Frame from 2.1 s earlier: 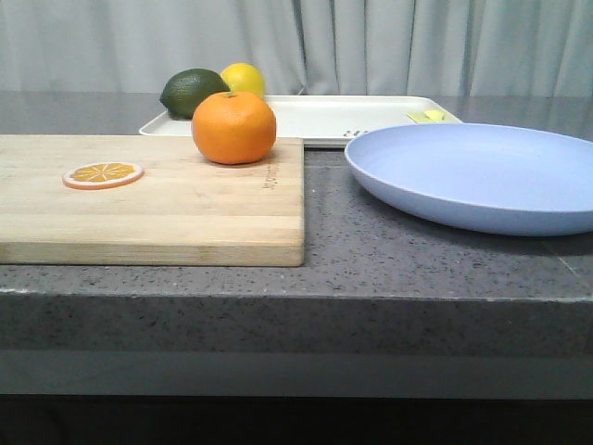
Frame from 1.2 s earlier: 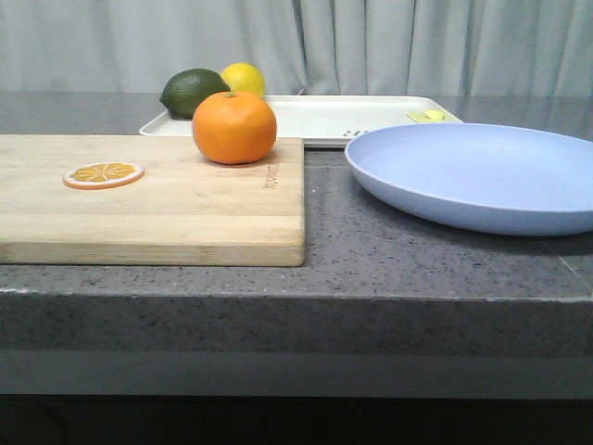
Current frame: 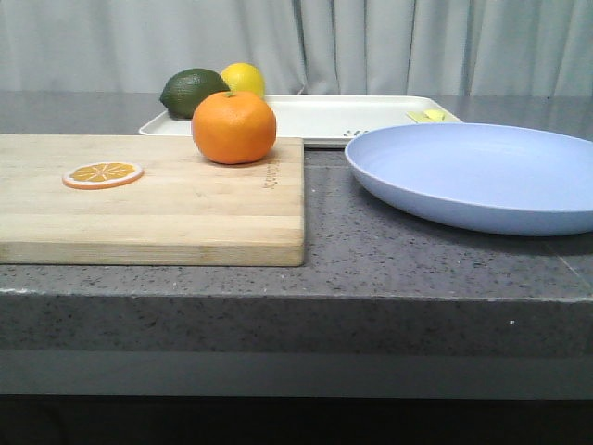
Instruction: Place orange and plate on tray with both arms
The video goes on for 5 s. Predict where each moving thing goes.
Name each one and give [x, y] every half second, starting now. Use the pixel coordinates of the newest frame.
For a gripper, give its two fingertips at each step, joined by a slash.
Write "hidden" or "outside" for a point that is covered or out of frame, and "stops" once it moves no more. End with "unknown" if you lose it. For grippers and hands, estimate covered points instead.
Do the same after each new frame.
whole orange: [234, 127] [234, 127] [234, 127] [234, 127] [234, 127] [234, 127] [233, 127] [272, 88] [446, 115] [479, 149] [483, 150]
left gripper: outside outside outside outside [150, 57]/[246, 68] [193, 113]/[279, 129] [196, 128]/[277, 146] [236, 88]/[322, 107] [407, 113]/[501, 139] [439, 145]/[532, 174] [436, 109]/[544, 133]

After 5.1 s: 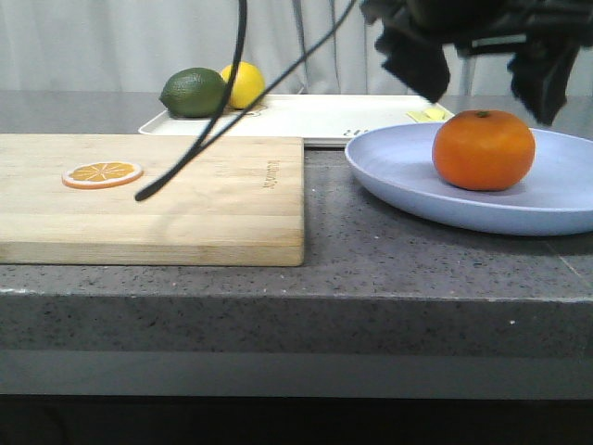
whole orange: [484, 150] [484, 150] [484, 150] [484, 150] [484, 150] [484, 150] [484, 150] [486, 150] [481, 138] [427, 85] [357, 34]
light blue plate: [493, 178] [493, 178] [493, 178] [493, 178] [493, 178] [493, 178] [493, 178] [494, 177] [488, 165] [427, 107] [347, 46]

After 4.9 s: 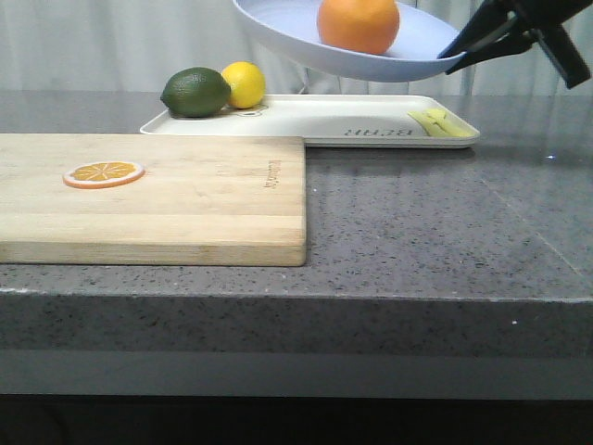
whole orange: [358, 22] [355, 88] [353, 95] [350, 102] stops
light blue plate: [349, 36] [335, 90] [333, 98] [331, 107] stops
right gripper: [438, 57]/[447, 73] [410, 95]/[416, 108] [409, 78]/[423, 93] [407, 61]/[430, 78] outside outside outside outside outside outside outside

